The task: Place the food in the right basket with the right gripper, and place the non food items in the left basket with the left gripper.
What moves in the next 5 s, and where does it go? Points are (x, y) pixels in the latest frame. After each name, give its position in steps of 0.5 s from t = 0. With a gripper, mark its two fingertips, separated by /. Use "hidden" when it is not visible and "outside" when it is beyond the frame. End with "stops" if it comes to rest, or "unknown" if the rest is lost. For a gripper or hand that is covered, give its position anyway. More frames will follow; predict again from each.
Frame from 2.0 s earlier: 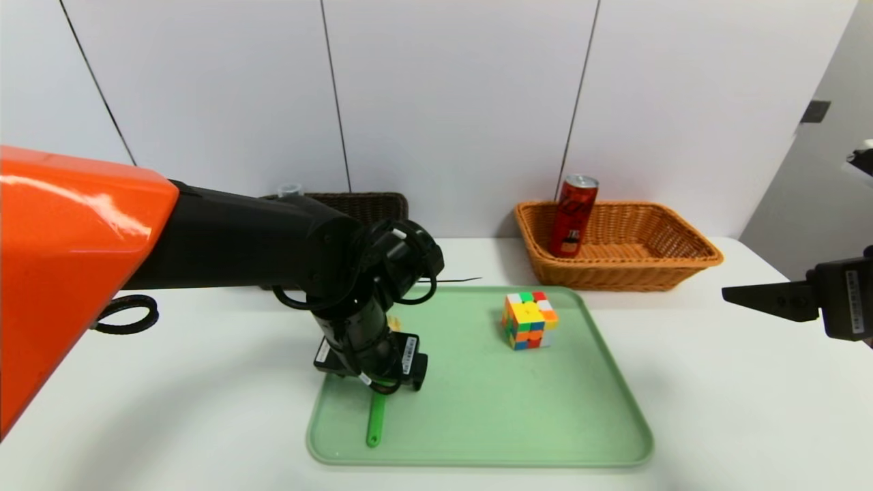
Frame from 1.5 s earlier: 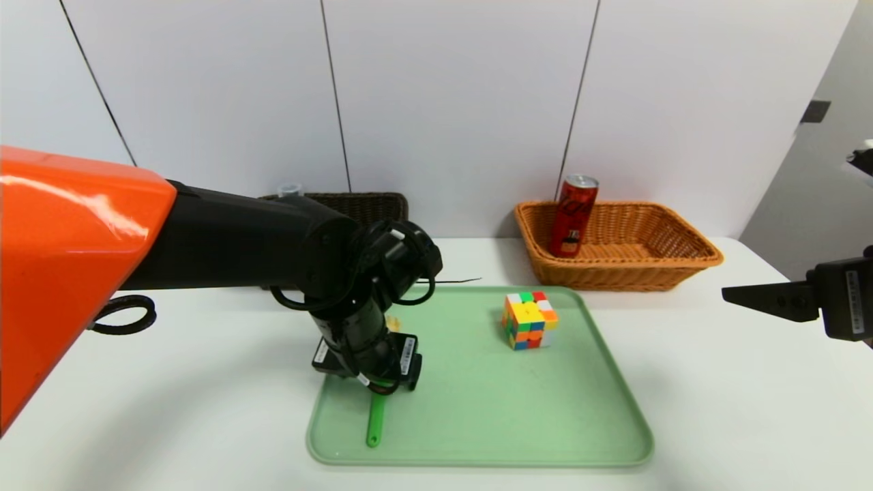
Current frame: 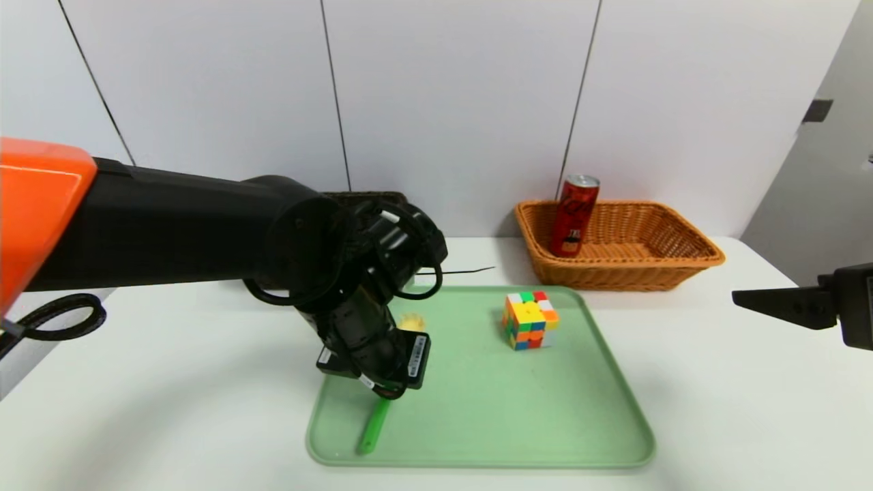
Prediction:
green-handled pasta spoon: (390, 382) (418, 355) (396, 293) (370, 229) (348, 174) (348, 184) (348, 193) (348, 201) (350, 208) (360, 228) (356, 230)
robot's left gripper: (386, 384)/(391, 385) (416, 354)/(421, 355) (377, 223)/(383, 222) (341, 178)/(345, 177) (348, 188)/(352, 187) (345, 205)/(348, 204) (345, 206)/(348, 205) (347, 213)/(351, 213) (348, 218)/(351, 218) (334, 224)/(363, 220) (321, 201)/(366, 195)
robot's right gripper: (736, 298)/(817, 282) (743, 312)/(825, 294) (749, 322)/(831, 304) (756, 326)/(840, 308) (766, 342)/(850, 322) (773, 342)/(859, 322) (775, 341)/(861, 321) (773, 342)/(858, 322) (773, 343)/(858, 322) (773, 345)/(859, 325) (778, 350)/(864, 329)

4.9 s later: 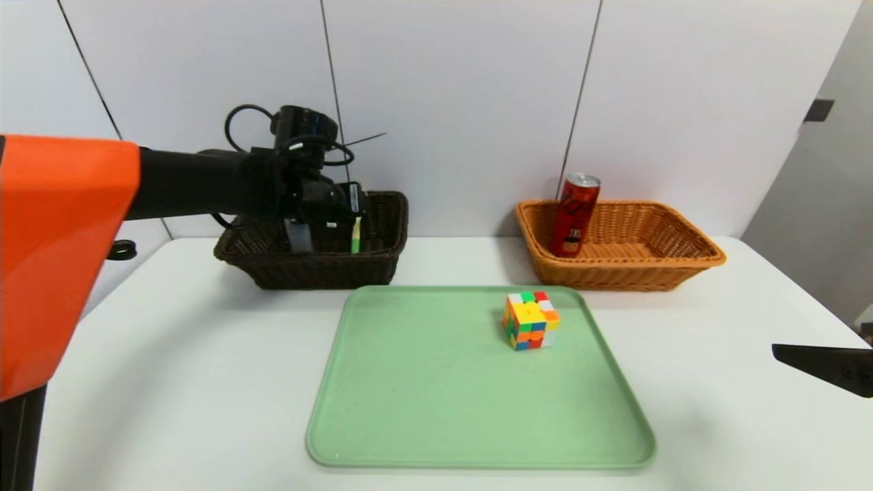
robot's left gripper: (323, 208)/(366, 202) (338, 183)/(401, 174) (397, 222)/(479, 215) (459, 267)/(547, 263) (479, 295)/(561, 296) (485, 312)/(562, 316) (495, 318)/(570, 323) (503, 315)/(576, 320) (503, 317)/(574, 323) stops
robot's right gripper: (777, 351)/(863, 330) (783, 333)/(871, 314) (790, 333)/outside (793, 336)/outside (797, 338)/outside (796, 341)/outside (796, 346)/outside (793, 356)/outside stops

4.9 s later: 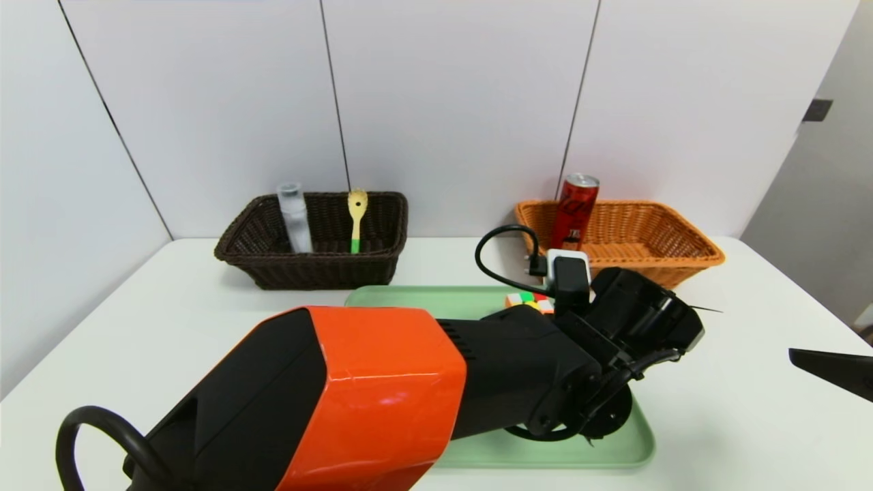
multicolored puzzle cube: (529, 321) (529, 321) (529, 321) (529, 321) (530, 320) (531, 311) (522, 268) (475, 214) (366, 189) (269, 173) (255, 177)
robot's left gripper: (505, 316)/(573, 326) (500, 311)/(567, 320) (496, 309)/(561, 317) (494, 309)/(557, 317) (505, 311)/(542, 316) (506, 309)/(542, 313) (483, 281)/(524, 288) (426, 196)/(469, 198) (330, 170)/(372, 167) (235, 177)/(275, 169) (237, 183)/(277, 175)
robot's right gripper: (794, 356)/outside (795, 353)/outside (796, 357)/outside (795, 360)/outside (795, 361)/outside (794, 363)/outside (795, 364)/outside (792, 375)/outside (792, 374)/outside stops

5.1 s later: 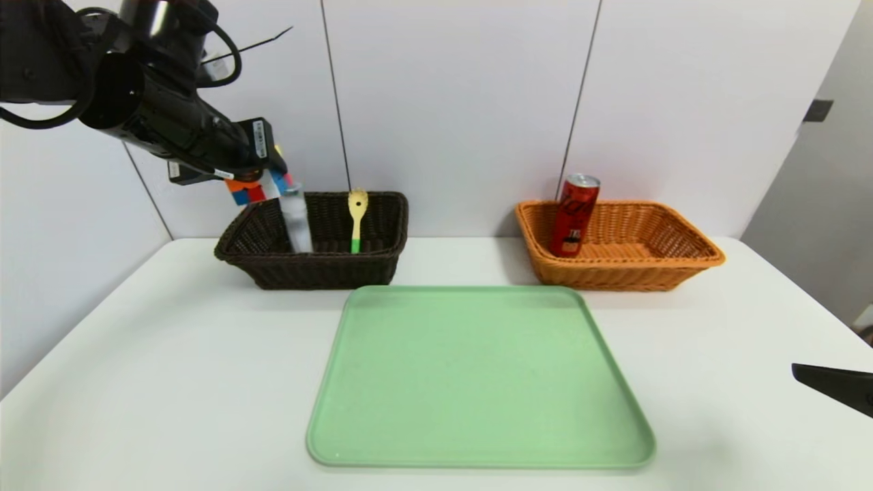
green-handled pasta spoon: (356, 230) (356, 230) (356, 230) (356, 230) (356, 230) (356, 230) (356, 230) (350, 234) (334, 242) (331, 248) (329, 252)
multicolored puzzle cube: (259, 175) (295, 167) (340, 177) (348, 192) (356, 207) (363, 221) (362, 233) (364, 243) (370, 248) stops
robot's left gripper: (243, 179)/(282, 172) (280, 171)/(319, 166) (323, 177)/(360, 176) (344, 201)/(378, 201) (350, 212)/(382, 212) (349, 217)/(380, 218) (349, 225)/(378, 226) (340, 227)/(383, 227) (323, 203)/(375, 202) (217, 146)/(295, 144) outside/(86, 207)
robot's right gripper: (797, 370)/outside (802, 372)/outside (806, 364)/outside (806, 362)/outside (805, 364)/outside (805, 367)/outside (806, 367)/outside (807, 368)/outside (811, 365)/outside (809, 362)/outside (787, 358)/(865, 330)

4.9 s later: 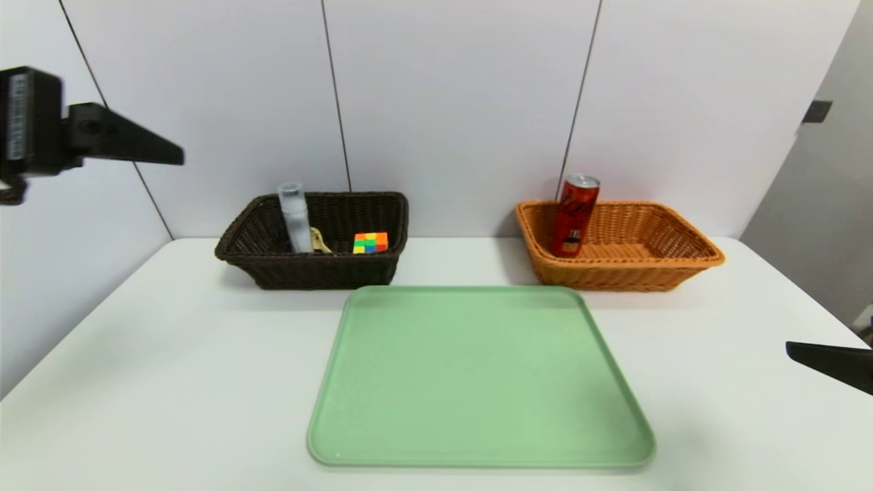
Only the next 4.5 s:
robot's left gripper: (59, 175)/(159, 170) outside outside outside outside outside outside outside stops
robot's right gripper: (788, 348)/(869, 322) (827, 368)/outside outside outside outside outside outside outside outside outside

